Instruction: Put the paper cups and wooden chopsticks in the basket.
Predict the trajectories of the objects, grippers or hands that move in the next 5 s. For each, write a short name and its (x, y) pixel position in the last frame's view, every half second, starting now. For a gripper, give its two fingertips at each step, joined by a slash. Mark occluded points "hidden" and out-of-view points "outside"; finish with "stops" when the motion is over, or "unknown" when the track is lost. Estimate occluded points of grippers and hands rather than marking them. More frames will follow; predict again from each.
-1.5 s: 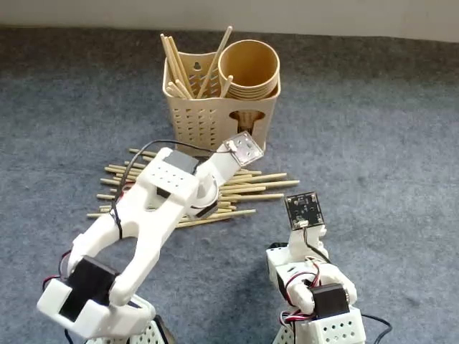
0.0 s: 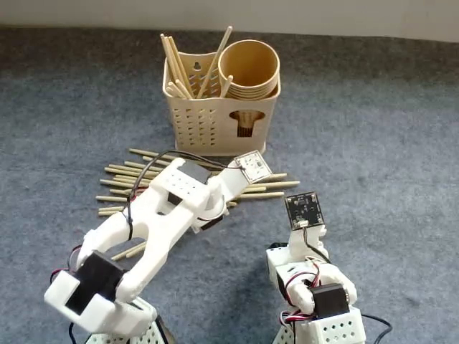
wooden chopstick: (178, 234) (182, 192) (187, 150) (190, 106) (186, 56) (181, 36) (187, 65) (191, 89) stops
wooden chopstick: (168, 234) (165, 230) (162, 226) (159, 223) stops
left gripper: (192, 222)/(197, 229) (195, 177)/(200, 182) (197, 132)/(203, 136) (196, 82)/(204, 86) (182, 25)/(193, 28) (161, 3)/(173, 4) (168, 21)/(184, 22) (169, 42)/(188, 44) (141, 81)/(161, 85) (111, 135)/(119, 135) (94, 168)/(99, 168)

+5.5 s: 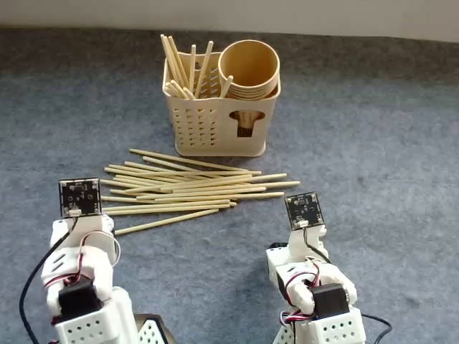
wooden chopstick: (164, 209) (164, 209) (164, 209) (164, 209) (164, 209) (164, 209) (164, 210) (165, 211) (177, 217) (184, 201) (177, 163)
wooden chopstick: (159, 223) (159, 223) (159, 223) (159, 223) (159, 223) (159, 223) (159, 225) (159, 226) (162, 234) stops
left gripper: (82, 209)/(88, 209) (82, 221)/(88, 221) (87, 220)/(93, 220) (90, 219)/(95, 219) (85, 220)/(91, 220) (81, 220)/(87, 220) stops
right gripper: (275, 245)/(281, 244) (274, 239)/(280, 237) (260, 218)/(265, 215) (243, 203)/(249, 199) (219, 213)/(227, 203) (194, 222)/(205, 207) (187, 225)/(199, 207) (189, 223)/(199, 209) (194, 228)/(199, 222) (202, 214)/(205, 209) (194, 191)/(199, 186)

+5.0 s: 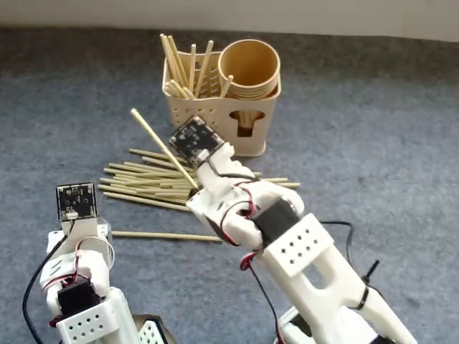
wooden chopstick: (177, 163) (156, 100) (170, 80) (185, 61) (195, 52) (189, 111) stops
wooden chopstick: (162, 236) (162, 236) (162, 236) (162, 236) (162, 236) (162, 236) (162, 236) (162, 236) (162, 236) (162, 236) (187, 246)
right gripper: (194, 191)/(199, 186) (169, 130)/(176, 127) (177, 100)/(185, 97) (185, 70)/(193, 68) (191, 54)/(199, 52) (196, 64)/(217, 56) (189, 128)/(206, 120) (191, 207)/(203, 197) (198, 241)/(208, 227) (202, 245)/(212, 231) (223, 258)/(228, 251)

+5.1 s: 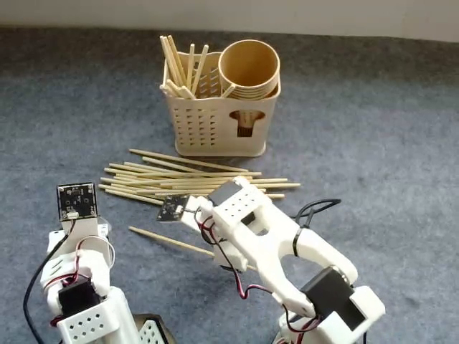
wooden chopstick: (192, 248) (212, 249) (212, 249) (212, 249) (213, 247) (213, 239) (211, 218) (203, 174) (196, 131) (195, 91) (203, 56)
right gripper: (228, 261)/(232, 255) (253, 264)/(257, 257) (228, 256)/(235, 241) (197, 254)/(205, 240) (199, 248)/(205, 238) (201, 237)/(206, 230) (199, 211)/(203, 206) (190, 161)/(197, 156) (182, 112)/(190, 106) (182, 69)/(192, 65) (195, 37)/(205, 35)

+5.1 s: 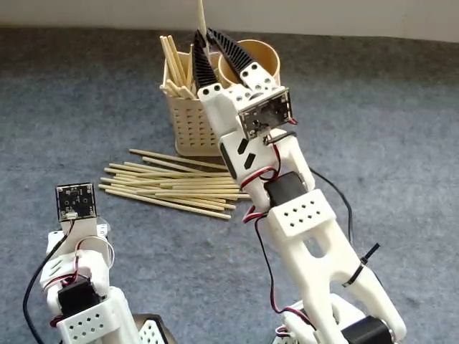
wooden chopstick: (205, 49) (204, 78) (209, 103) (211, 110) stops
wooden chopstick: (219, 195) (219, 195) (219, 195) (219, 195) (219, 195) (219, 195) (219, 197) (220, 210) (221, 223) (216, 211) (202, 190)
right gripper: (198, 31)/(208, 29) (194, 64)/(203, 61) (198, 89)/(211, 83) (185, 126)/(199, 115) (176, 168)/(191, 155) (186, 197)/(199, 182) (192, 205)/(202, 192) (193, 208)/(199, 200) (197, 212)/(201, 207) (196, 197)/(201, 193) (184, 167)/(192, 163)

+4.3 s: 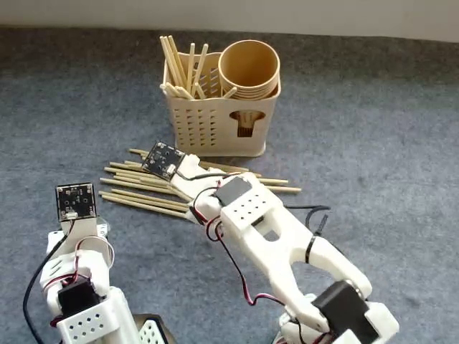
wooden chopstick: (222, 220) (208, 199) (193, 177) (204, 130) (216, 83) (212, 56) (208, 59) (204, 79) (201, 99) (201, 107) (202, 107)
right gripper: (201, 209)/(205, 204) (189, 179)/(195, 175) (177, 149)/(186, 145) (195, 90)/(204, 88) (214, 32)/(223, 31) (214, 7)/(223, 7) (210, 16)/(220, 14) (204, 42)/(217, 37) (198, 68)/(214, 60) (202, 112)/(212, 105) (229, 160)/(234, 156)

